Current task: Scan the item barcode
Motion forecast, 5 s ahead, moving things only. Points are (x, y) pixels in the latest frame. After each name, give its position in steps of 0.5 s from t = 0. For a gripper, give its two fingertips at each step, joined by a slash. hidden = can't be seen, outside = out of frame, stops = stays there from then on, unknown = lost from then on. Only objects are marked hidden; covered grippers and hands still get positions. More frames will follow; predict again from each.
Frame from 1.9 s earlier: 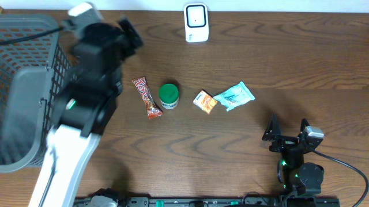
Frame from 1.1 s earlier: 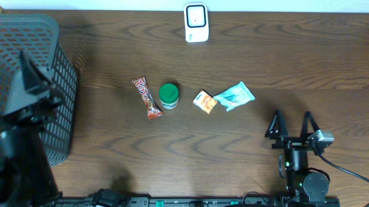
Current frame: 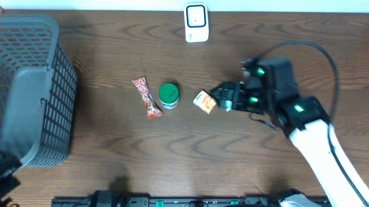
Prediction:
small orange box: (205, 102) (205, 102) (205, 102) (199, 100) (200, 99) (203, 102) (205, 102) (205, 102) (205, 103) (208, 105) (209, 116)
robot's right gripper: (208, 93)/(233, 97) (197, 93)/(201, 95) (202, 95)/(202, 95) (198, 97)/(198, 97) (207, 92)/(207, 92) (204, 101)/(205, 102) (194, 87)/(220, 100) (194, 96)/(218, 107) (196, 101)/(214, 109) (203, 106)/(217, 112) (197, 117)/(212, 123)

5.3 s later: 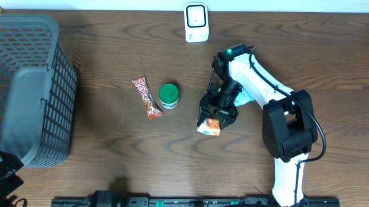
robot's right gripper: (199, 126)/(215, 131) (199, 129)/(215, 133) (198, 114)/(212, 118) (198, 51)/(212, 54) (204, 4)/(219, 5) (197, 3)/(210, 5) (197, 19)/(208, 21) (262, 28)/(279, 30) (364, 74)/outside outside (368, 112)/outside

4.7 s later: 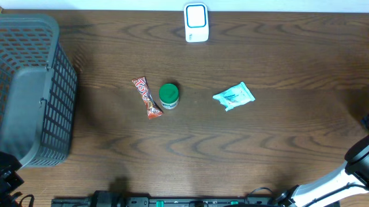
light teal wipes packet: (234, 96) (234, 96) (234, 96) (234, 96) (234, 98) (234, 99) (234, 99) (237, 103) stops
robot's right gripper: outside (348, 97)/outside (267, 91)/(267, 91) (234, 102)/(234, 102) (223, 98)/(223, 98) (222, 105)/(222, 105) (227, 80)/(227, 80) (224, 93)/(224, 93) (223, 78)/(242, 81) (223, 100)/(254, 99) (219, 110)/(244, 104)

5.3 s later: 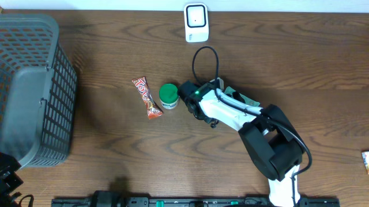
light teal wipes packet: (240, 102) (244, 100) (219, 119) (209, 105) (200, 101) (201, 91) (203, 58) (205, 24) hidden (203, 23) (204, 40)
robot's right gripper: (221, 111)/(244, 102) (253, 102)/(253, 102) (211, 112)/(212, 112) (209, 102)/(209, 102) (200, 96)/(200, 96) (203, 92)/(203, 92) (202, 86)/(203, 86) (204, 33)/(204, 33) (197, 13)/(197, 13) (190, 24)/(190, 23) (194, 35)/(194, 34)

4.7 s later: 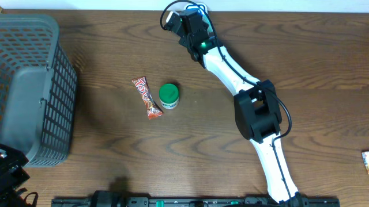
light teal wipes packet: (203, 23) (205, 51) (257, 77) (309, 104) (350, 125) stops
white jar with green lid: (169, 96) (169, 96) (169, 96) (169, 96) (169, 96) (169, 96) (169, 96) (169, 96) (179, 100) (190, 104) (203, 108)
robot's right gripper: (190, 25)/(190, 25) (212, 39)/(212, 39) (325, 62)/(325, 62) (357, 117)/(361, 117) (306, 75)/(334, 85) (207, 62)/(224, 82) (172, 74)/(186, 99) (170, 75)/(183, 101) (164, 86)/(176, 108) (168, 99)/(181, 108) (194, 110)/(221, 104)

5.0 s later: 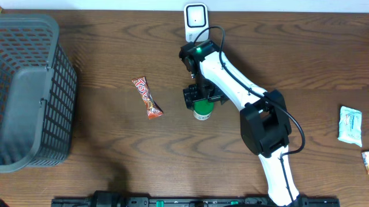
robot's right gripper: (194, 110)/(221, 104) (190, 104)/(219, 102) (191, 101)/(221, 100) (222, 100)/(262, 100) (195, 94)/(225, 97) (192, 99)/(218, 106) (189, 104)/(215, 110) (191, 110)/(214, 114) (194, 108)/(215, 112) (194, 110)/(211, 113) (194, 111)/(210, 114)

